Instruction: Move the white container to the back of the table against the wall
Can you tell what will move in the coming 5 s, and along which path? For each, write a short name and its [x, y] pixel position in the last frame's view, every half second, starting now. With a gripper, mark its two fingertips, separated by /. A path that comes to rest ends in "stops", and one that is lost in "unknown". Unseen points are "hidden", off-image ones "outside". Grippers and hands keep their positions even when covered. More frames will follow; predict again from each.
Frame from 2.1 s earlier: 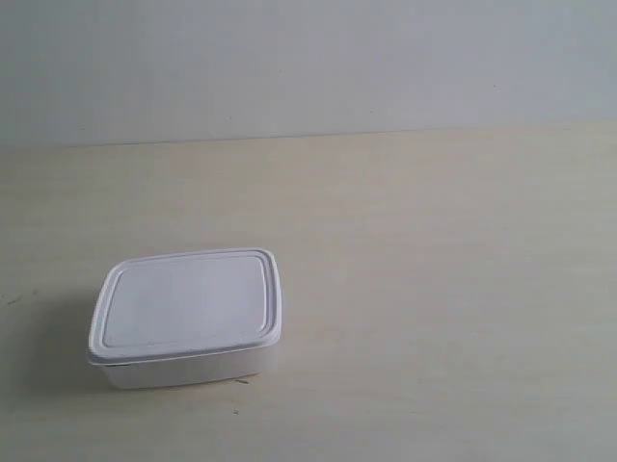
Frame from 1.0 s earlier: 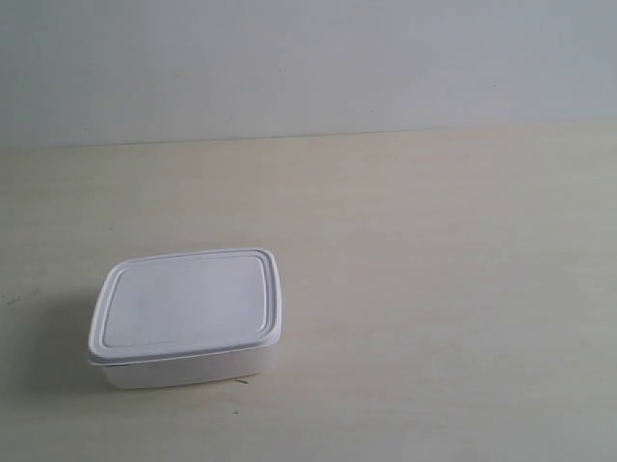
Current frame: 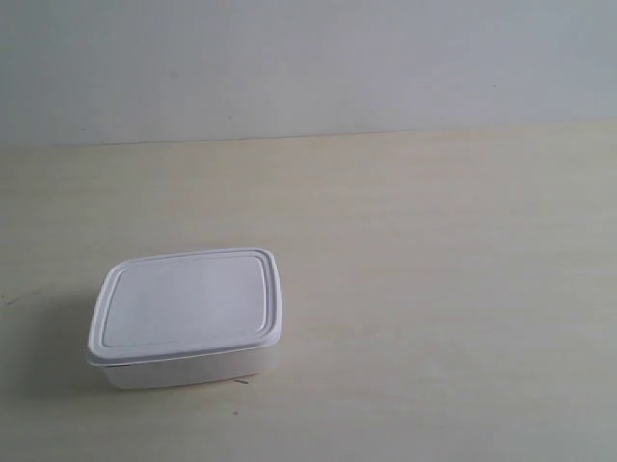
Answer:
white lidded container: [185, 318] [185, 318] [185, 318] [185, 318] [185, 318] [185, 317] [185, 316] [186, 310] [188, 295] [190, 280] [195, 264]
robot's left gripper: outside outside outside outside [69, 395]/[70, 395] [102, 404]/[103, 404] [129, 380]/[130, 380] [125, 390]/[126, 390] [138, 351]/[139, 351] [132, 333]/[133, 333] [143, 309]/[144, 309]
robot's right gripper: outside outside [533, 130]/[533, 131] [336, 223]/[336, 223] [270, 372]/[270, 372] [266, 376]/[267, 376] [261, 366]/[261, 365] [261, 359]/[262, 359] [263, 349]/[263, 349] [249, 320]/[250, 320] [237, 308]/[238, 308]

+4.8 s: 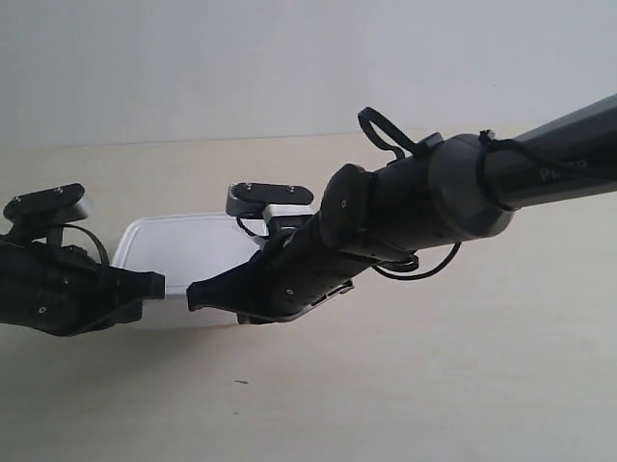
white lidded container: [191, 270] [202, 254] [205, 250] [207, 244] [212, 233] [220, 219] [229, 207] [238, 195] [250, 181] [260, 170] [263, 165]
robot's left gripper: [143, 311]/[143, 311] [135, 301]/[135, 301] [147, 285]/[148, 285] [146, 292]/[147, 292] [154, 277]/[155, 277] [168, 257]/[169, 257] [184, 232]/[185, 232] [189, 223]/[190, 223] [205, 203]/[206, 203] [217, 197]/[218, 197] [220, 197]/[220, 197]
robot's right gripper: [239, 316]/[239, 316] [268, 283]/[268, 283] [271, 283]/[271, 283] [268, 278]/[269, 278] [246, 262]/[247, 262] [259, 251]/[259, 251] [276, 235]/[277, 235] [283, 220]/[283, 220] [279, 207]/[279, 207] [299, 197]/[299, 197] [302, 198]/[303, 198]

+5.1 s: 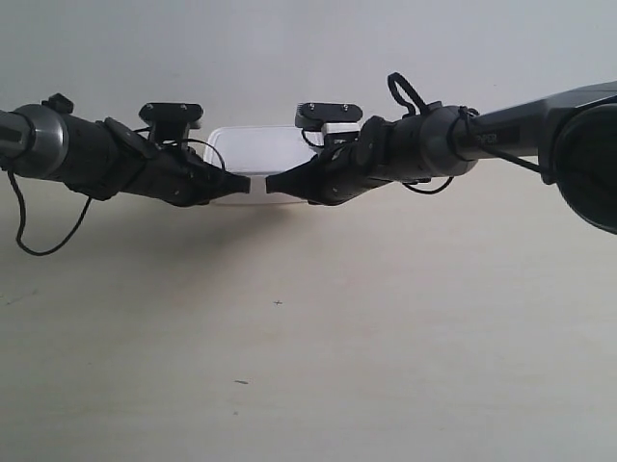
white lidded container: [263, 165] [270, 159] [275, 152] [281, 145] [290, 141] stops
robot's left gripper: [221, 192]/[221, 192] [228, 187]/[228, 187] [233, 178]/[233, 178] [239, 168]/[239, 168] [244, 161]/[245, 161] [244, 161]/[245, 161] [244, 161]/[245, 161] [251, 168]/[252, 168] [257, 173]/[257, 173] [252, 168]/[252, 168] [249, 165]/[250, 165]
robot's right gripper: [303, 194]/[303, 194] [315, 182]/[315, 182] [319, 173]/[319, 173] [320, 166]/[320, 166] [323, 159]/[323, 159] [323, 159]/[323, 159] [323, 160]/[323, 160] [322, 158]/[322, 158] [352, 157]/[352, 157] [349, 158]/[349, 158] [346, 146]/[346, 146]

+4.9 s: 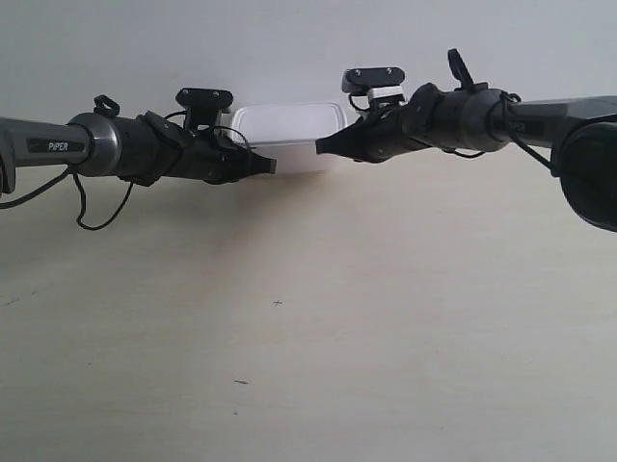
robot's left gripper: [249, 165]/[250, 165] [248, 164]/[249, 164] [262, 176]/[263, 176] [211, 163]/[212, 163] [127, 113]/[127, 113] outside outside outside outside outside outside
robot's right gripper: [346, 150]/[346, 150] [346, 144]/[346, 144] [344, 158]/[344, 158] [375, 166]/[375, 166] [437, 102]/[437, 101] [513, 84]/[514, 84] [600, 59]/[600, 59] [577, 91]/[577, 91] [605, 185]/[606, 185] outside outside

